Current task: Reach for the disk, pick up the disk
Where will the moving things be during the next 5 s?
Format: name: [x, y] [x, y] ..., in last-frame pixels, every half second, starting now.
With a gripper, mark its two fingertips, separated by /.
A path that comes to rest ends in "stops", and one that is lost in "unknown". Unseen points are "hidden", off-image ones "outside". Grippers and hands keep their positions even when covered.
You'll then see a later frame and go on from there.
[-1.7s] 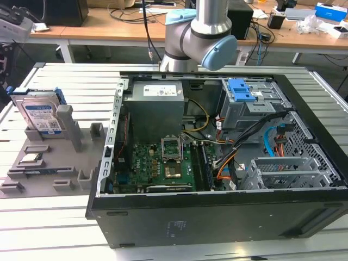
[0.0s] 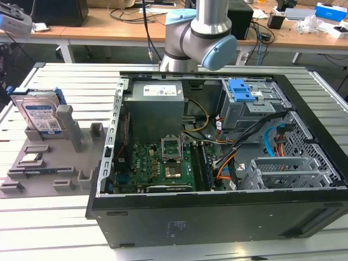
black two-finger gripper: [1, 102]/[5, 90] [1, 103]/[5, 90] [1, 103]/[5, 90] [1, 104]/[5, 90] [1, 104]/[5, 90] [1, 108]/[10, 94] [1, 104]/[12, 90] [1, 98]/[13, 84] [1, 95]/[14, 81] [1, 92]/[15, 79] [1, 88]/[16, 76]

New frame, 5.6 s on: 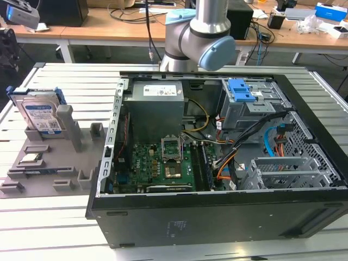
black two-finger gripper: [1, 84]/[17, 72] [3, 85]/[19, 73] [6, 87]/[22, 74] [8, 88]/[24, 75] [10, 89]/[27, 75] [14, 92]/[29, 78] [19, 97]/[31, 82] [21, 100]/[32, 86] [23, 103]/[34, 90] [24, 104]/[34, 91] [24, 106]/[34, 92]

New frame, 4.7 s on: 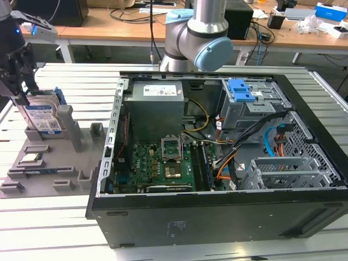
black two-finger gripper: [24, 105]/[34, 91] [25, 106]/[35, 92] [25, 108]/[35, 94] [26, 110]/[35, 95] [27, 112]/[36, 97] [29, 113]/[38, 98] [31, 114]/[39, 99] [32, 115]/[40, 100] [33, 115]/[40, 100] [30, 115]/[37, 100] [31, 114]/[35, 103]

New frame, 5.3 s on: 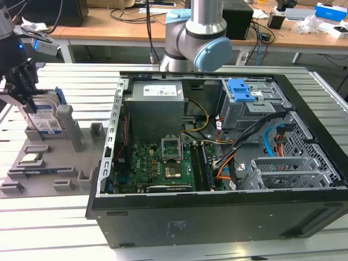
hard disk in blue caddy: [40, 113] [40, 112] [40, 111] [40, 110] [39, 109] [39, 107] [38, 106] [37, 103] [36, 101] [35, 98] [33, 95]
black two-finger gripper: [32, 113]/[35, 104] [32, 113]/[35, 104] [31, 112]/[35, 103] [30, 110]/[34, 102] [30, 109]/[33, 100] [29, 108]/[32, 99] [28, 106]/[32, 97] [26, 103]/[30, 95] [25, 101]/[28, 92] [23, 97]/[27, 89] [21, 94]/[25, 85]

